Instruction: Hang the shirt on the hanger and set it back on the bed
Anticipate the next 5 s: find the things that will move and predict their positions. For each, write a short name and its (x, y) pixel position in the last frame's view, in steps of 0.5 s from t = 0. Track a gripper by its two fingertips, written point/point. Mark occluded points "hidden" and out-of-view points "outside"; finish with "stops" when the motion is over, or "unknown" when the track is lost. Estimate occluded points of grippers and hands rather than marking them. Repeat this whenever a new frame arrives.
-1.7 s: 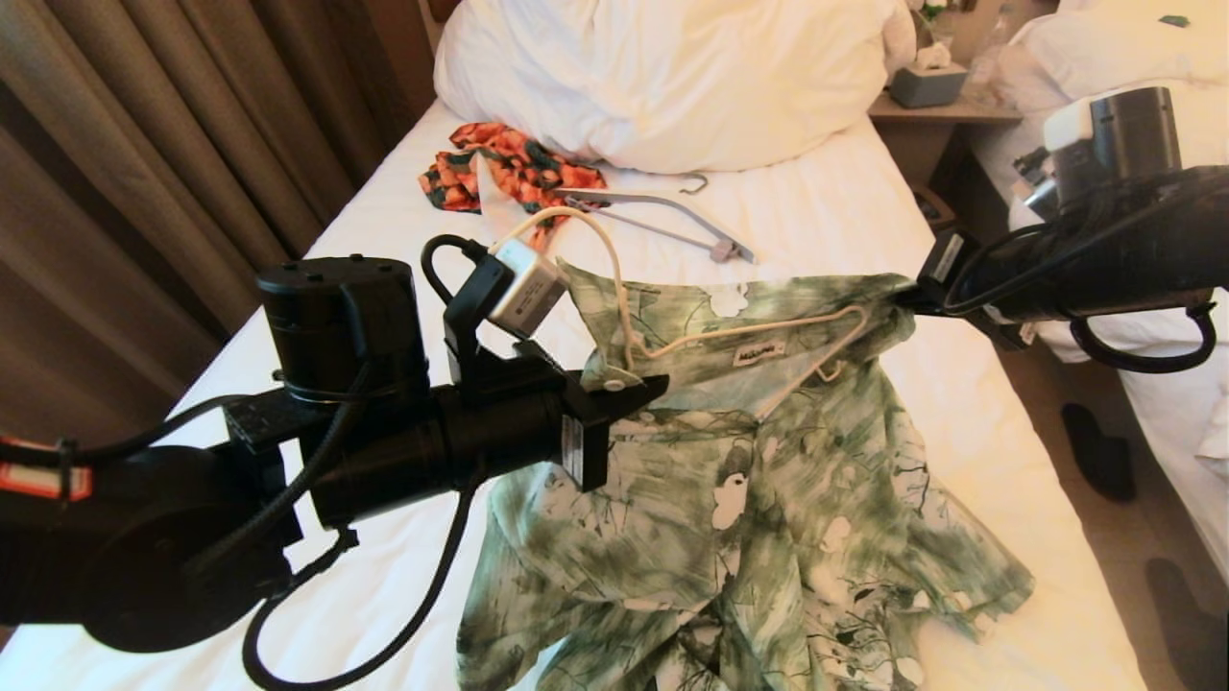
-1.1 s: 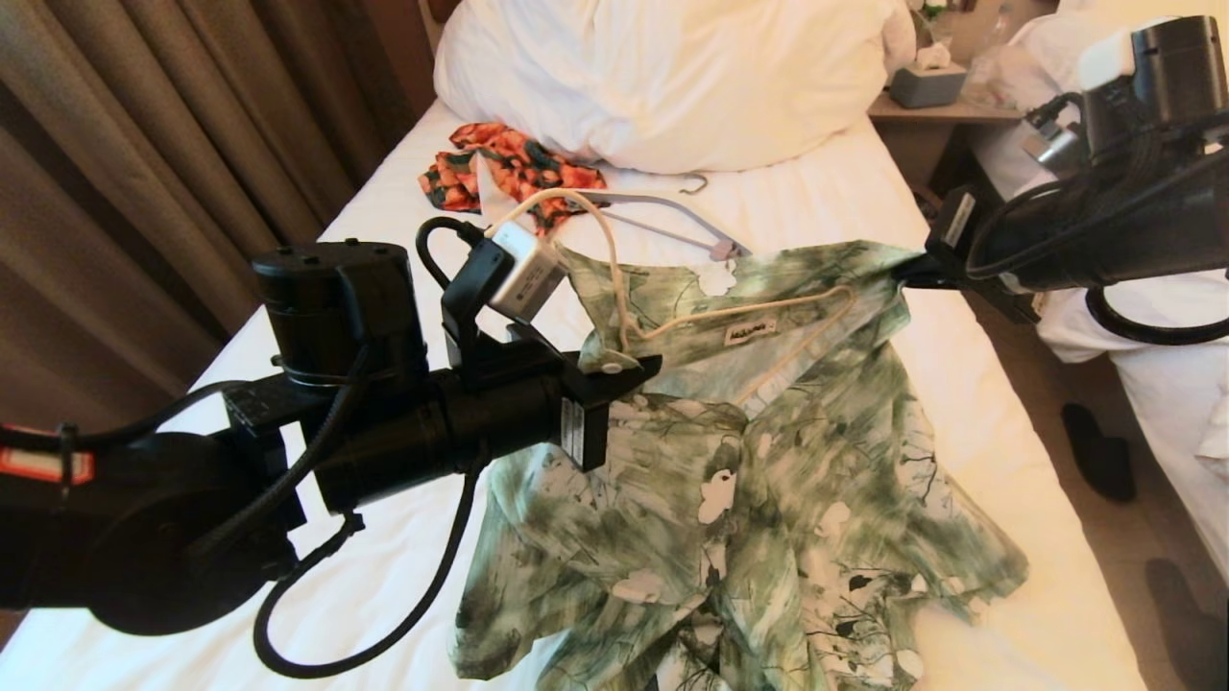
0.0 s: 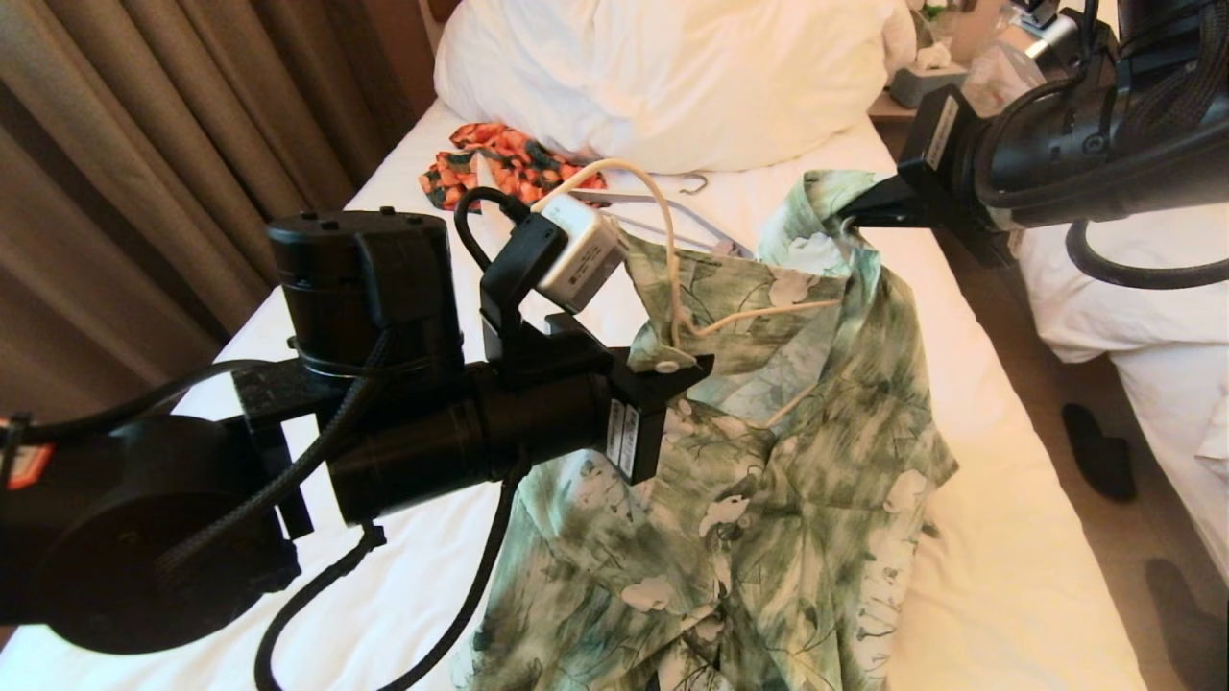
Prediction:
green floral shirt: (722, 466) (728, 436) (714, 393) (740, 377) (753, 370) (752, 350) (750, 337) (747, 336) (759, 347) (804, 357) (839, 371)
cream wire hanger: (691, 372) (711, 326) (701, 249) (739, 219) (752, 189) (747, 146) (744, 120) (741, 122) (756, 152) (819, 215) (868, 270)
robot's left gripper: (703, 361)/(709, 365) (729, 318)/(735, 322) (710, 242)/(717, 245) (761, 213)/(769, 216) (766, 180)/(774, 183) (759, 138)/(768, 140) (760, 121)/(769, 123) (747, 113)/(755, 115) (764, 149)/(772, 151) (814, 206)/(823, 209) (884, 268)/(893, 272)
robot's right gripper: (846, 216)/(848, 218) (814, 182)/(817, 184) (870, 150)/(873, 154) (858, 111)/(860, 115) (844, 168)/(846, 171) (875, 164)/(878, 167) (886, 94)/(926, 170) (957, 60)/(999, 207) outside/(1138, 5) outside outside

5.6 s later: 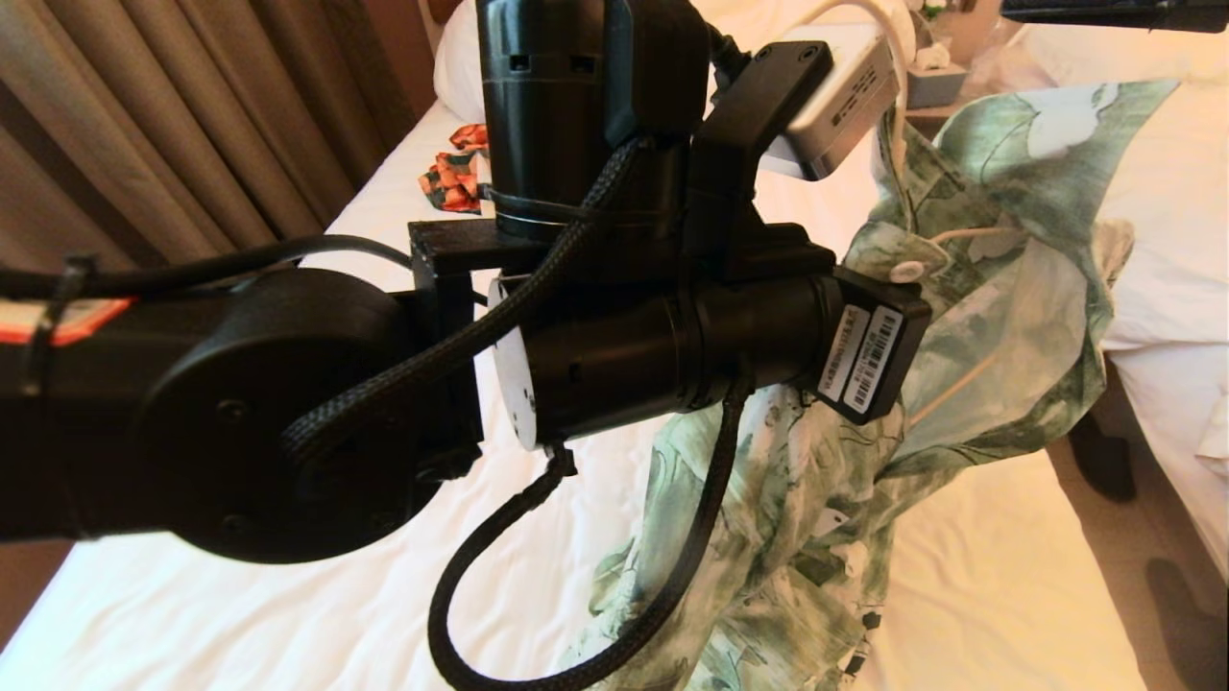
green floral shirt: (860, 393) (844, 423) (833, 434) (834, 429) (835, 423) (835, 418) (835, 416) (835, 415) (833, 415) (826, 414) (822, 411)
cream wire hanger: (903, 307) (883, 341) (878, 332) (880, 324) (882, 315) (883, 306) (883, 299) (882, 296) (879, 294) stops
robot's left gripper: (899, 290)/(908, 295) (882, 322)/(890, 326) (878, 315)/(886, 319) (877, 310)/(886, 314) (880, 301)/(889, 305) (881, 290)/(889, 294) (879, 284)/(888, 288) (878, 280)/(887, 284) stops
robot's right gripper: outside/(1002, 8) outside/(1066, 109) (1061, 46)/(1105, 104) (1035, 122)/(1089, 117) (986, 65)/(1057, 66) (910, 84)/(996, 78) (856, 64)/(955, 61) (795, 54)/(907, 51) (794, 67)/(876, 62) (832, 64)/(836, 64) (832, 55)/(836, 55)

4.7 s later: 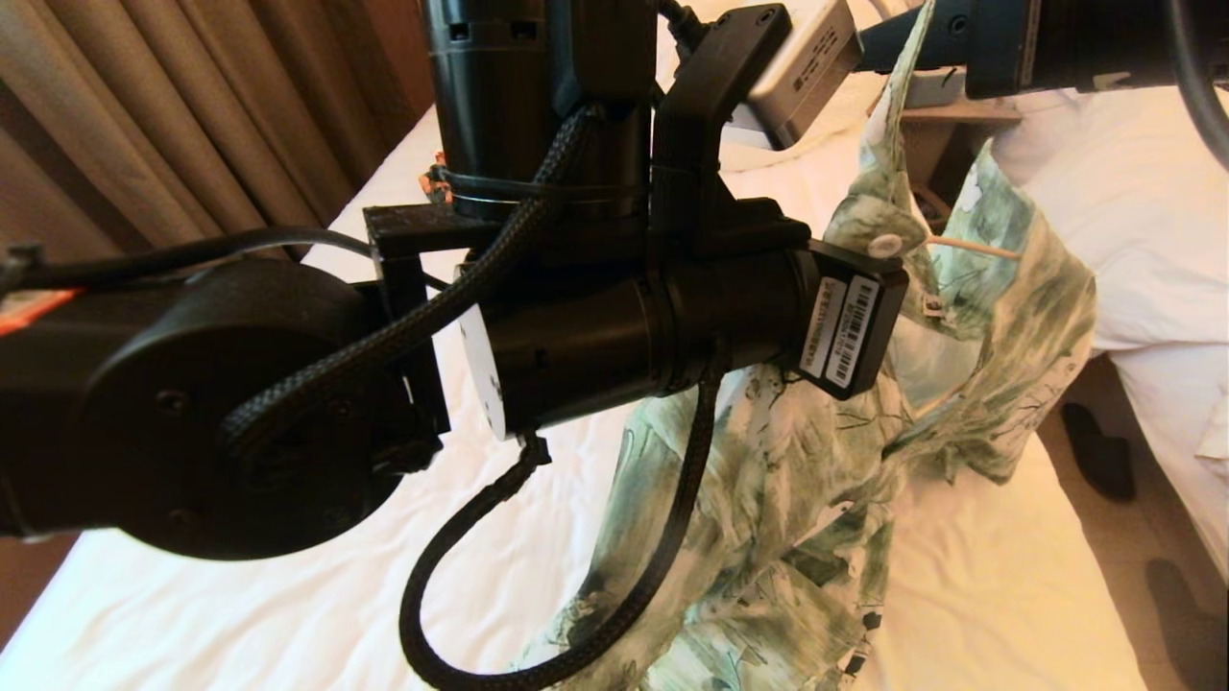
green floral shirt: (822, 413) (822, 409) (831, 399) (840, 389) (826, 380) (799, 369) (802, 359) (807, 349) (813, 339) (815, 329) (817, 326)
cream wire hanger: (878, 288) (874, 284) (880, 261) (886, 236) (868, 211) (843, 186) (849, 164) (858, 143) (867, 123) (873, 108) (877, 102)
robot's left gripper: (882, 272)/(891, 276) (881, 275)/(890, 279) (838, 260)/(943, 304) (813, 255)/(955, 315) (764, 221)/(921, 280) (700, 200)/(860, 256) (626, 182)/(783, 232) (526, 214)/(663, 267) (413, 229)/(534, 277) (279, 248)/(391, 268) (186, 271)/(298, 281)
robot's right gripper: (832, 59)/(835, 59) (833, 53)/(837, 53) (836, 39)/(840, 39) (842, 1)/(846, 2) outside outside outside outside outside outside outside

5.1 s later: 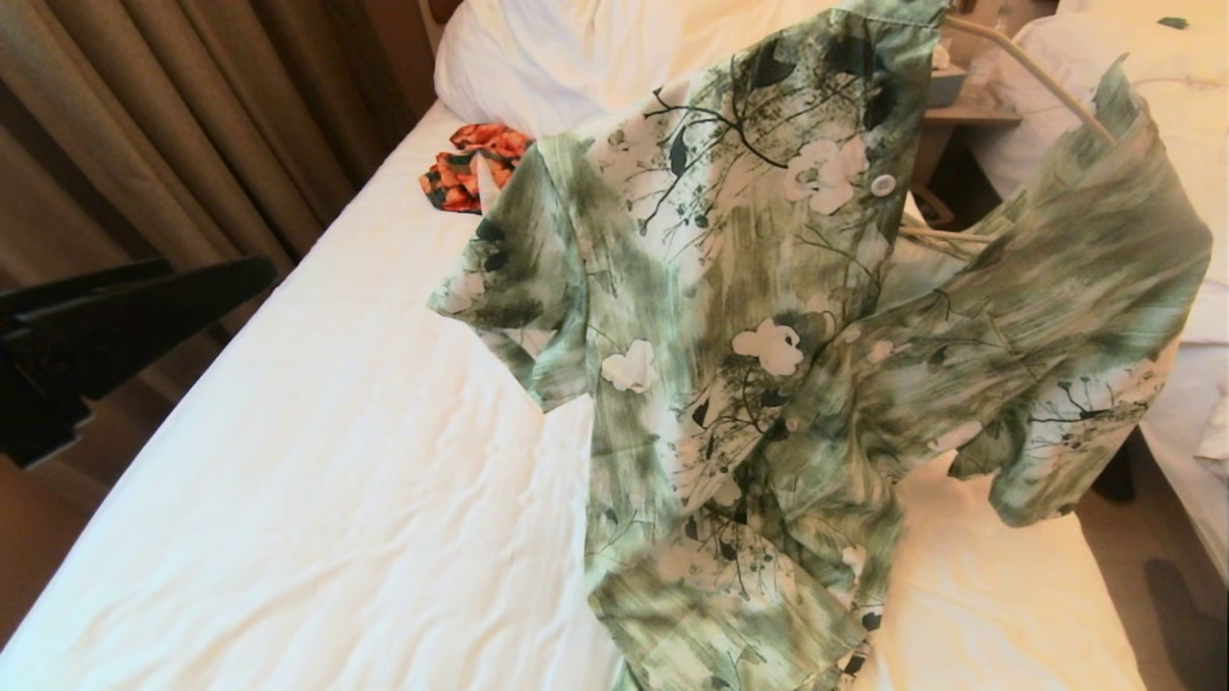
green floral shirt: (818, 326) (820, 326) (818, 326) (819, 326) (822, 325) (820, 326) (810, 334) (805, 339) (800, 342) stops
cream wire hanger: (878, 102) (879, 104) (878, 106) (879, 104) (884, 100) (878, 105) (860, 121) (849, 130) (840, 134) stops
robot's left gripper: (170, 272)/(283, 281) (177, 290)/(262, 298) (256, 300)/(258, 300) (349, 313)/(351, 314) (391, 224)/(426, 230) (424, 196)/(483, 213) (441, 197)/(489, 226) (467, 202)/(516, 233) (492, 226)/(527, 250) (510, 247)/(511, 247) (487, 251)/(487, 252)

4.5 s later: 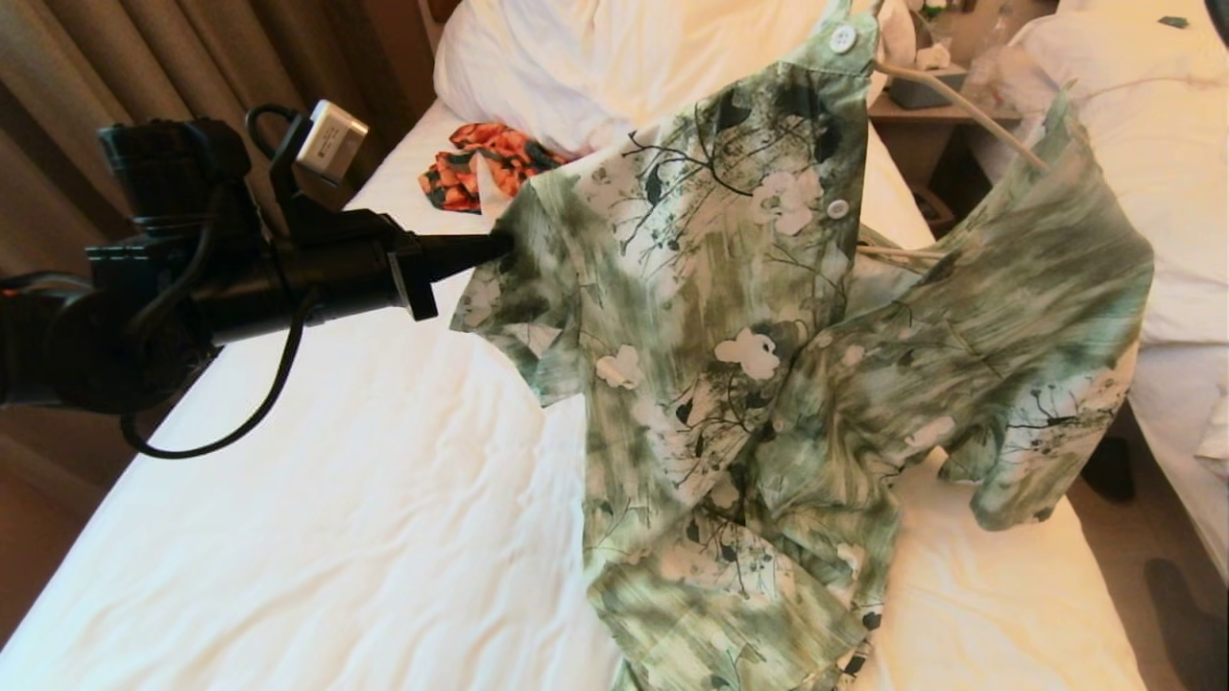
green floral shirt: (795, 342) (792, 340) (789, 338) (803, 336) (803, 336) (801, 337) (802, 339) (804, 340) (806, 340) (802, 340) (746, 322)
cream wire hanger: (832, 132) (838, 128) (845, 125) (856, 121) (856, 121) (852, 122) (846, 126) (845, 127) (845, 127) (843, 125) (806, 113)
robot's left gripper: (510, 247)/(511, 248) (490, 249)/(491, 250) (447, 289)/(448, 290) (433, 297)/(434, 297) (420, 208)/(448, 222) (453, 194)/(495, 217) (527, 205)/(573, 236) (567, 221)/(615, 256) (598, 237)/(632, 262) (618, 258)/(619, 258) (548, 220)/(549, 220)

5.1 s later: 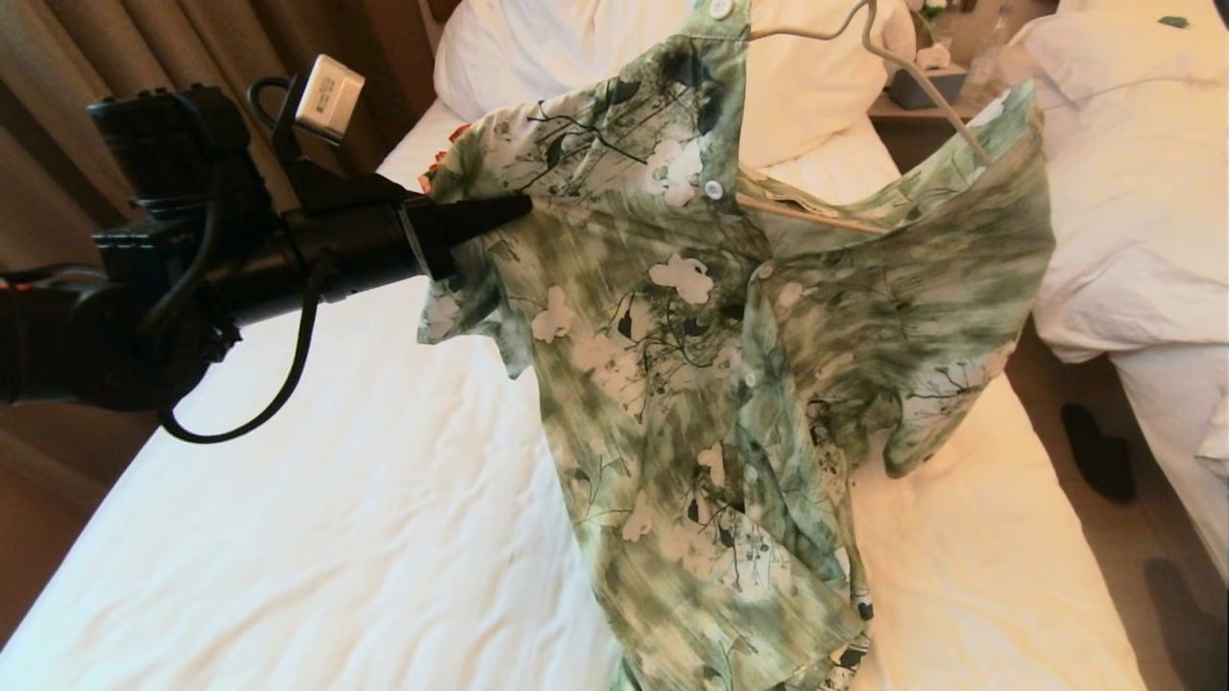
green floral shirt: (728, 317) (727, 317) (725, 317) (725, 319) (741, 356) (754, 371) (766, 417) (761, 446) (763, 473) (766, 494) (763, 505)
cream wire hanger: (793, 109) (794, 105) (796, 100) (795, 95) (779, 88) (785, 86) (762, 84) (749, 79) (735, 105) (723, 138) (715, 164)
robot's left gripper: (528, 209)/(529, 210) (488, 220)/(489, 220) (469, 249)/(470, 249) (460, 270)/(461, 270) (458, 293)/(459, 293) (498, 329)/(498, 329) (584, 343)/(585, 344) (594, 414)/(595, 414) (613, 493)/(614, 493) (690, 514)/(691, 515) (618, 474)/(655, 497)

